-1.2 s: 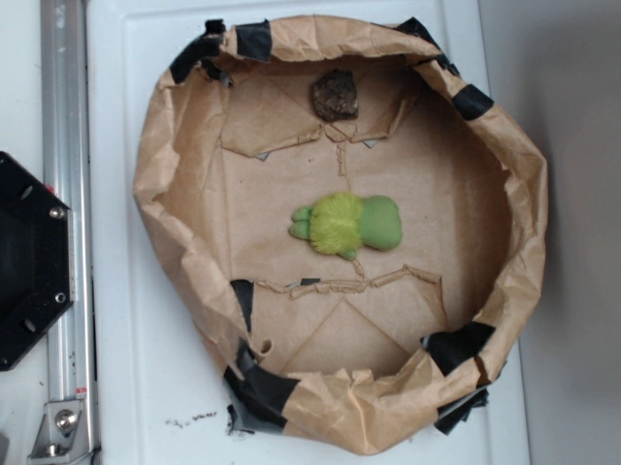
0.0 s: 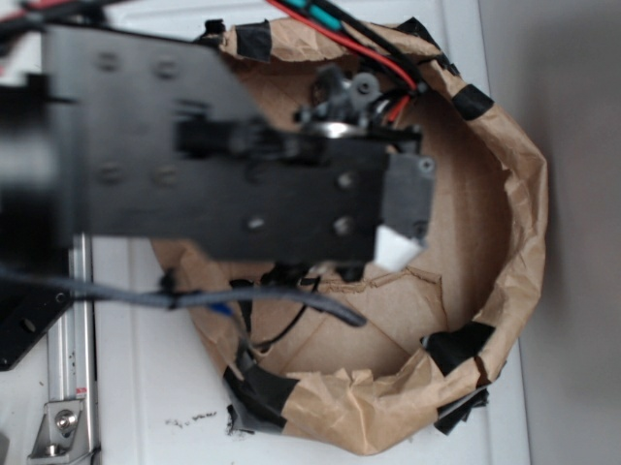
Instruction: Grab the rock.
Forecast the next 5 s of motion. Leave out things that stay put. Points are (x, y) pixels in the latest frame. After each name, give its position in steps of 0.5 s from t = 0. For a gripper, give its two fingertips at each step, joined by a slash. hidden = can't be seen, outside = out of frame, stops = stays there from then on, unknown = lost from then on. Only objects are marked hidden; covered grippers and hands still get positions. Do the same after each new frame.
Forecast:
robot's right gripper: (349, 117)/(310, 218) (347, 118)/(295, 195) (335, 54)/(280, 129) (344, 51)/(288, 125) (364, 71)/(307, 142) (370, 77)/(327, 130) (355, 85)/(333, 113) (346, 90)/(333, 108) (331, 92)/(318, 115) (329, 73)/(307, 110) (338, 51)/(288, 123)

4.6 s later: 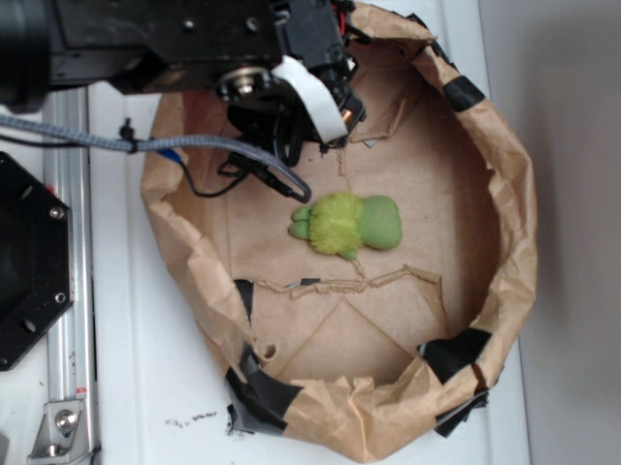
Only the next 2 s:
robot's right gripper: (332, 67)/(304, 113) (338, 50)/(285, 124) (330, 45)/(278, 116) (341, 39)/(299, 100) (344, 44)/(312, 96)

